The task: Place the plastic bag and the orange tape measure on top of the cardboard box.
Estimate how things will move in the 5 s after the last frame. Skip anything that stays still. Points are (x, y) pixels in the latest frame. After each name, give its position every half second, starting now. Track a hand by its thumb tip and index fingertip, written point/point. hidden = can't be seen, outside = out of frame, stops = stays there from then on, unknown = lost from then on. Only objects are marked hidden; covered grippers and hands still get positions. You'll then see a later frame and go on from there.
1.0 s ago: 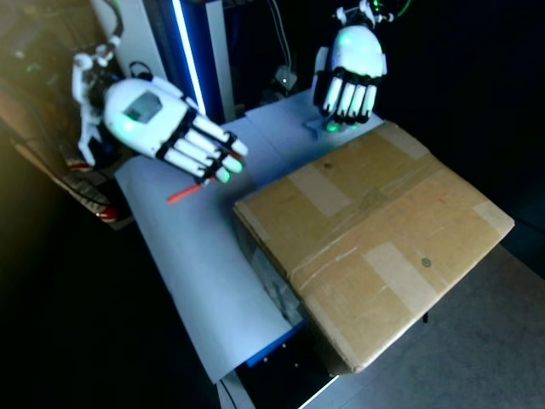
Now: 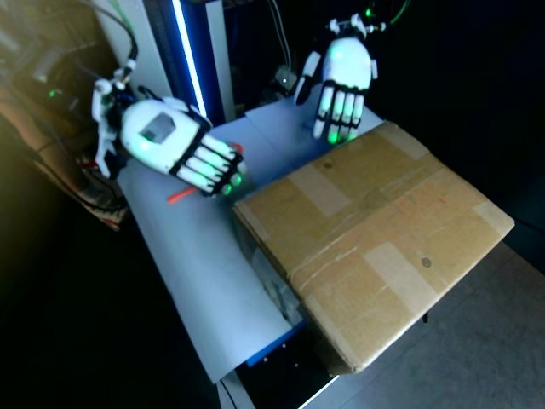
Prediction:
orange tape measure: (222, 164) (222, 164) (223, 166) (222, 166) (217, 162) (224, 154) (243, 155) (262, 155) (285, 160) (327, 181) (356, 188)
white plastic bag: (329, 129) (329, 129) (332, 131) (341, 129) (351, 113) (371, 91) (392, 87) (413, 83) (431, 87) (435, 124) (432, 155)
left robot hand: (207, 146)/(243, 170) (215, 162)/(248, 183) (216, 169)/(243, 181) (213, 174)/(238, 179) (202, 177)/(232, 172) (201, 179)/(241, 163) (212, 182)/(266, 162) (223, 185)/(290, 162) (238, 190)/(318, 167) (267, 206)/(359, 191) (294, 215)/(386, 198)
right robot hand: (299, 102)/(317, 137) (302, 114)/(323, 148) (313, 120)/(326, 144) (325, 122)/(331, 141) (333, 106)/(338, 123) (352, 89)/(360, 104) (369, 91)/(378, 101) (386, 92)/(395, 98) (400, 100)/(409, 103) (403, 130)/(409, 141) (399, 147)/(404, 170)

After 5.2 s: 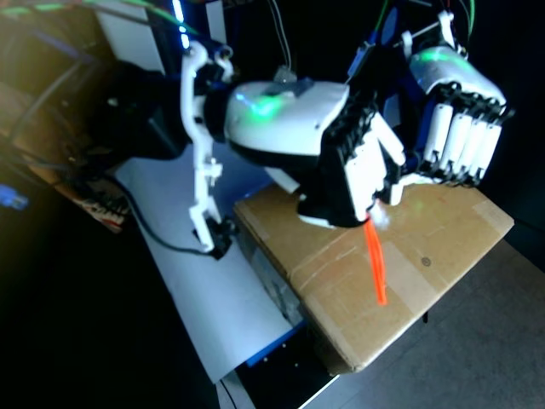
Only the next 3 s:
orange tape measure: (364, 187) (357, 199) (355, 186) (353, 189) (350, 194) (347, 198) (346, 201)
white plastic bag: (428, 165) (425, 172) (443, 183) stops
left robot hand: (304, 216)/(394, 197) (310, 236)/(386, 205) (334, 208)/(437, 191) (324, 210)/(448, 175) (316, 170)/(389, 115) (307, 130)/(330, 55) (302, 107)/(295, 19)
right robot hand: (395, 150)/(400, 179) (387, 153)/(398, 187) (388, 146)/(443, 197) (387, 143)/(459, 182) (402, 108)/(462, 112) (418, 74)/(465, 42) (427, 53)/(467, 0)

